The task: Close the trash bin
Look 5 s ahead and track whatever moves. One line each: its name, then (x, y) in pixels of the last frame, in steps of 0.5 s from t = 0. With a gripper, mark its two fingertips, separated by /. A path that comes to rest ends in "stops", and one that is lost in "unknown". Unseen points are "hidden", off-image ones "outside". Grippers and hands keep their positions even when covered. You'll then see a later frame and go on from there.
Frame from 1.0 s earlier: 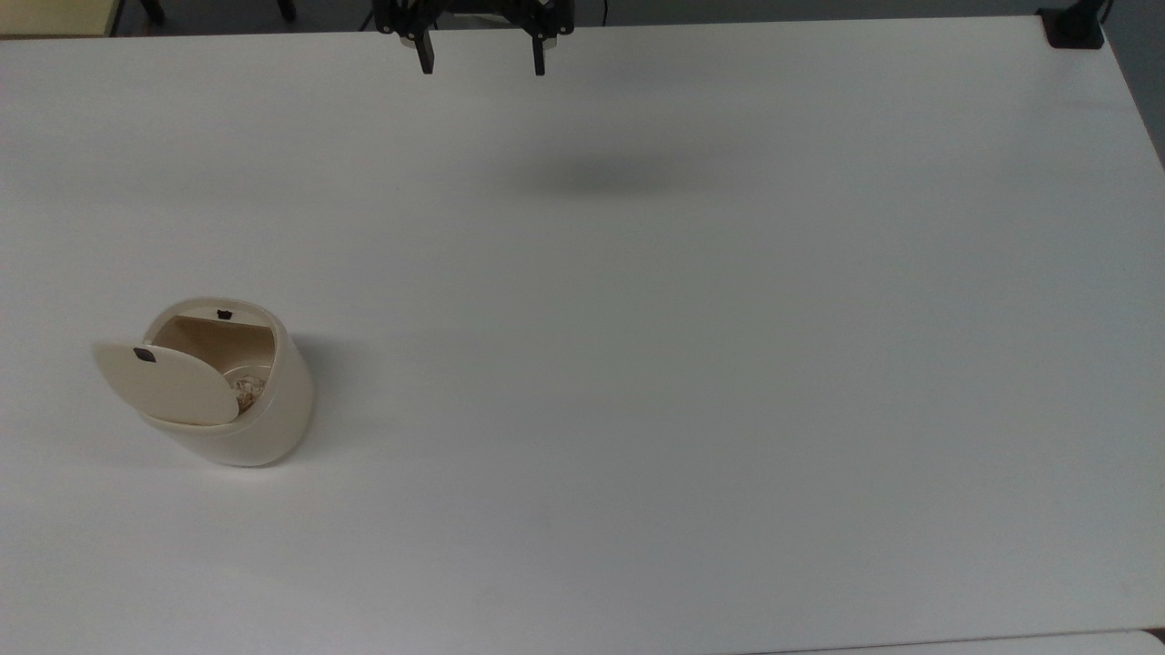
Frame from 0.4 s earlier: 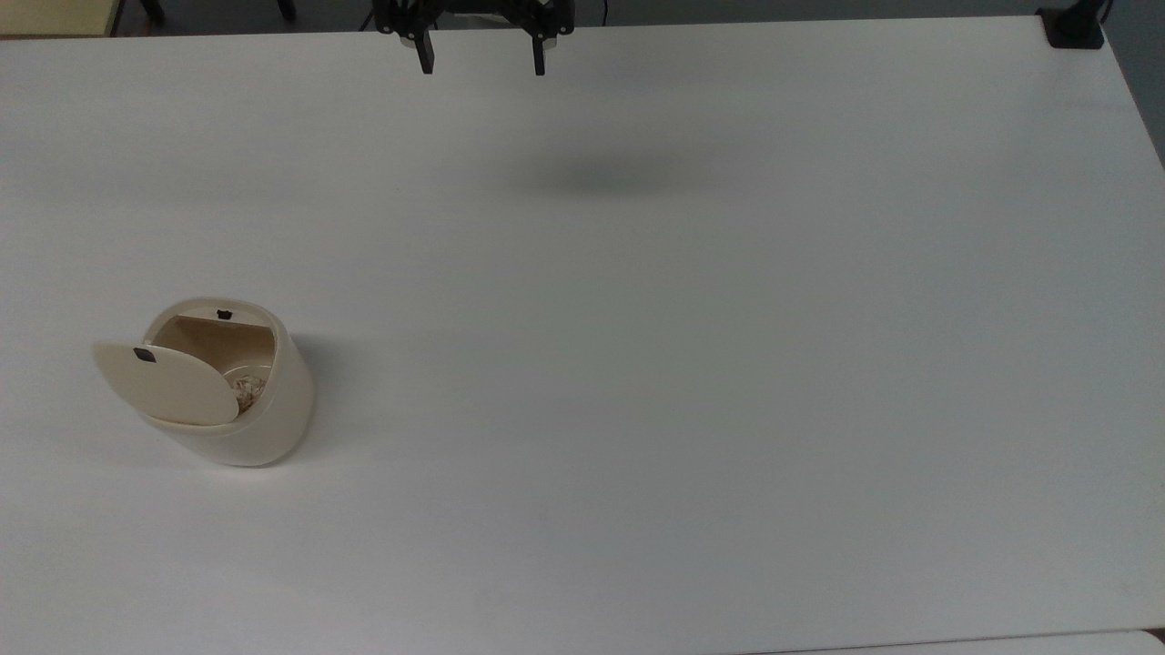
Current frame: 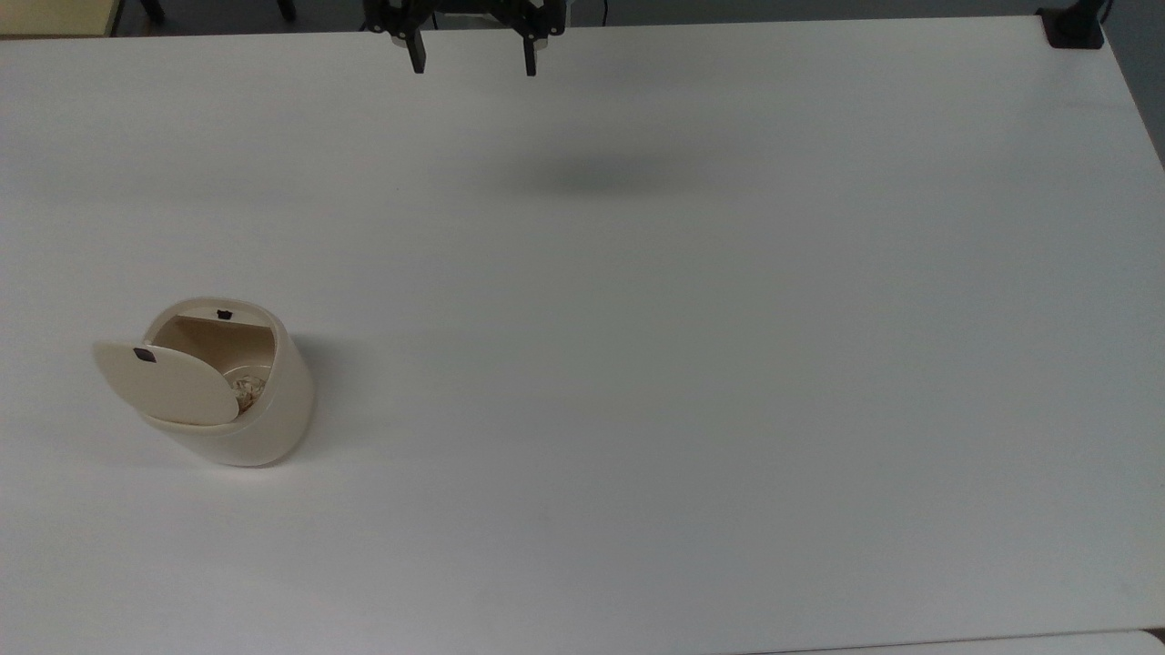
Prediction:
cream trash bin lid: (167, 382) (167, 382) (167, 382) (167, 382) (167, 382) (169, 381) (171, 377) (183, 368) (198, 360) (208, 359) (211, 358)
gripper: (428, 67)/(530, 68) (356, 100)/(461, 109) (210, 189)/(302, 217) (143, 316)/(145, 317) (110, 345)/(111, 346) (132, 366)/(132, 367) (134, 368)/(135, 369) (150, 361)/(150, 361) (179, 346)/(180, 346) (219, 348)/(219, 348) (219, 339)/(220, 340)

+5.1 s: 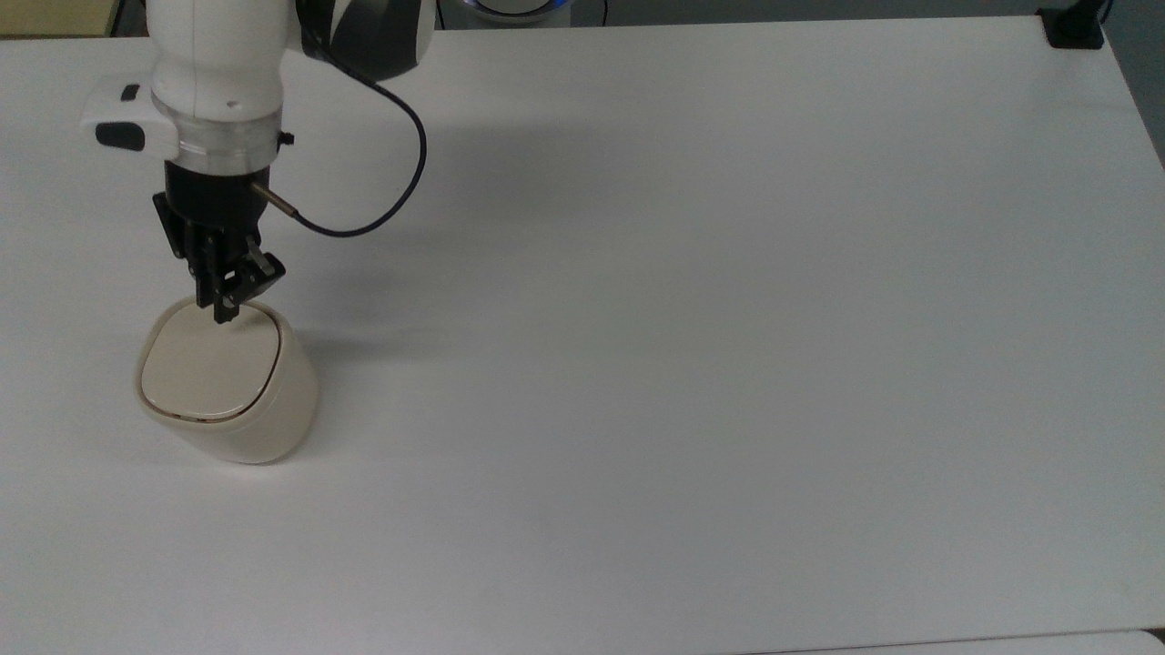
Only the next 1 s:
gripper: (214, 310)/(226, 321) (284, 149)/(359, 200) (425, 39)/(514, 77)

